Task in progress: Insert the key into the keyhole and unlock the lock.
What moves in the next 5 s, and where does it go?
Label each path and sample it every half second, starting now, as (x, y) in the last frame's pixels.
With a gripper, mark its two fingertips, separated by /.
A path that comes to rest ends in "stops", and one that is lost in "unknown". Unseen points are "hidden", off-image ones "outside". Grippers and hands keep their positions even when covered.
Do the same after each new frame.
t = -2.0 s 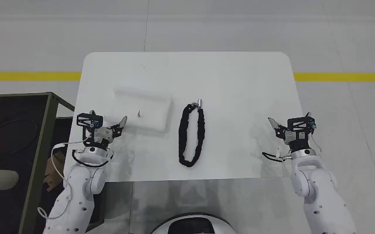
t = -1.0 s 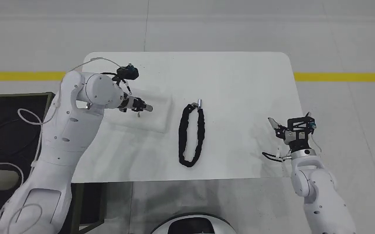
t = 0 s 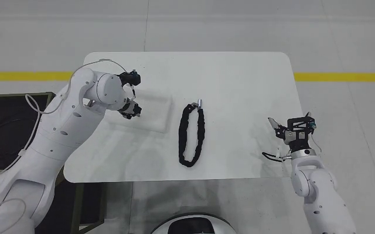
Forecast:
small silver key: (139, 114) (139, 115) (132, 108) (135, 98) (130, 92) stops
robot's left gripper: (133, 113)/(141, 114) (139, 111)/(141, 112) (132, 104)/(133, 104) (134, 92)/(134, 92) (126, 87)/(126, 87) stops
robot's right gripper: (267, 119)/(306, 114) (267, 119)/(306, 114) (267, 119)/(306, 114) (267, 119)/(306, 114) (267, 119)/(306, 114) (255, 118)/(291, 110) (199, 119)/(225, 106) (199, 126)/(225, 114) (190, 119)/(220, 110) (188, 119)/(217, 110) (195, 117)/(206, 113)

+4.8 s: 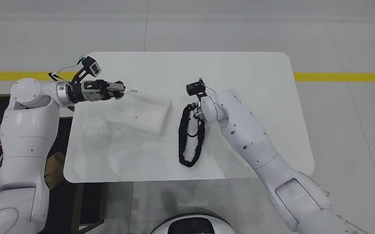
small silver key: (129, 91) (129, 91) (129, 91) (129, 91) (129, 91) (129, 91) (129, 91) (142, 95) (156, 100) (159, 102) (162, 106)
black sleeved chain lock: (192, 133) (192, 132) (203, 126) (206, 124) (212, 111) (212, 109) (205, 121) (195, 129) (187, 132) (183, 127) (180, 126)
robot's left gripper: (126, 87)/(126, 87) (126, 87)/(126, 87) (126, 87)/(126, 87) (126, 87)/(126, 87) (126, 87)/(126, 87) (126, 87)/(126, 87) (126, 87)/(126, 87) (133, 88)/(133, 88) (150, 96)/(150, 95) (153, 98)/(153, 98) (156, 103)/(156, 103)
robot's right gripper: (193, 118)/(211, 112) (199, 113)/(199, 113) (217, 106)/(217, 106) (219, 106)/(220, 106) (228, 95)/(229, 95) (223, 96)/(223, 96) (211, 106)/(211, 106) (204, 115)/(203, 115) (191, 111)/(191, 111) (185, 114)/(185, 114) (184, 114)/(184, 114)

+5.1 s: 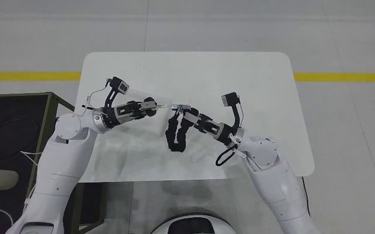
small silver key: (163, 106) (165, 109) (166, 111) (169, 112) (171, 113) (173, 113) (173, 114) (174, 114) (177, 114) (198, 108) hidden
black sleeved chain lock: (180, 128) (180, 129) (180, 129) (180, 130) (182, 129) (183, 129) (184, 129) (184, 129) (184, 129) (198, 125) (206, 124)
robot's left gripper: (157, 103)/(157, 103) (159, 106)/(159, 106) (160, 107)/(160, 107) (164, 110)/(164, 110) (165, 114)/(165, 114) (171, 116)/(172, 116) (170, 116)/(170, 116) (170, 117)/(170, 118) (170, 119)/(170, 120) (161, 105)/(174, 136) (157, 102)/(173, 140)
robot's right gripper: (184, 115)/(184, 115) (183, 117)/(183, 117) (183, 118)/(183, 118) (183, 119)/(183, 119) (185, 116)/(185, 116) (189, 116)/(189, 116) (189, 116)/(189, 116) (188, 117)/(188, 117) (188, 118)/(188, 118) (220, 106)/(220, 106) (208, 115)/(208, 115)

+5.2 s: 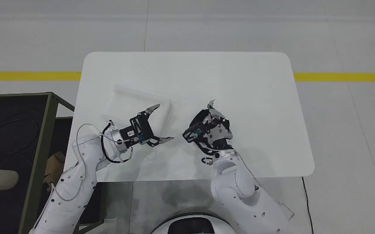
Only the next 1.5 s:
robot's right gripper: (212, 110)/(213, 110) (227, 110)/(228, 110) (228, 109)/(251, 112) (226, 106)/(259, 107)

